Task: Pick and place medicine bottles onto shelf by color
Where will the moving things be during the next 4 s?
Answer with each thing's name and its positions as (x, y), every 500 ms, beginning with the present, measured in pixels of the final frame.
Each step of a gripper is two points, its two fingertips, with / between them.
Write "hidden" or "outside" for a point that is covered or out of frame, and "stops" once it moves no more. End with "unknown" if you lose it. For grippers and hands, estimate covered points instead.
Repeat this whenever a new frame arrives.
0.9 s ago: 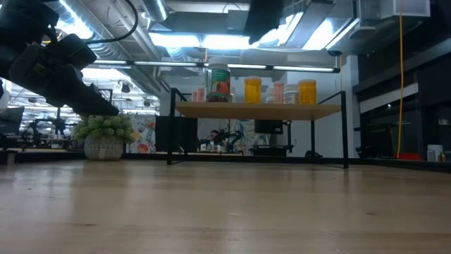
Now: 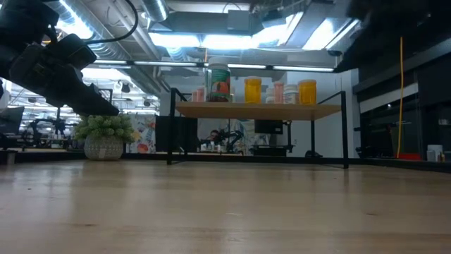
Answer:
robot's left gripper: (117, 111)/(110, 106) (117, 111)/(110, 106) (117, 111)/(110, 106) (117, 111)/(110, 106) (117, 111)/(110, 106) (119, 81)/(112, 72) (117, 77)/(108, 69) stops
robot's right gripper: (342, 59)/(335, 73) (357, 39)/(345, 58) (370, 29)/(353, 50) (366, 52)/(349, 70) stops

